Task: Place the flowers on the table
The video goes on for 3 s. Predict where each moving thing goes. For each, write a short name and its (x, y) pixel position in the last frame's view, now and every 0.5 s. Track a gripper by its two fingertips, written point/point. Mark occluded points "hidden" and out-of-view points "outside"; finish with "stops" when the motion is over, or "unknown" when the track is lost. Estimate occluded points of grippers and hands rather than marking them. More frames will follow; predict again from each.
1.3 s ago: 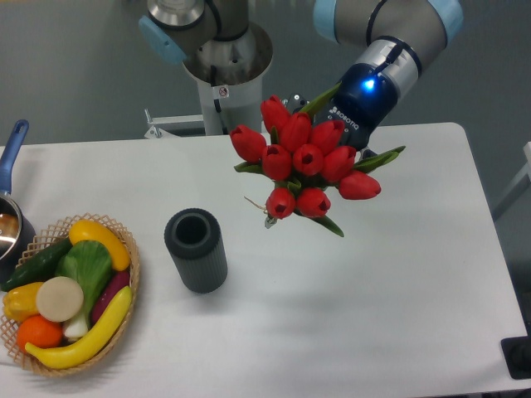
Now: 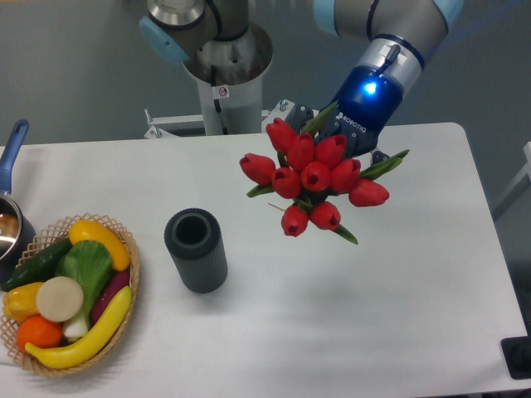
red tulip bouquet: (314, 177) (314, 210) (303, 247) (285, 285) (275, 313) stops
gripper: (319, 206)/(290, 187) (334, 221)/(305, 206) (342, 248)/(319, 233) (346, 251)/(327, 235) (345, 261)/(326, 243) (364, 277)/(332, 243) (364, 280)/(338, 243)

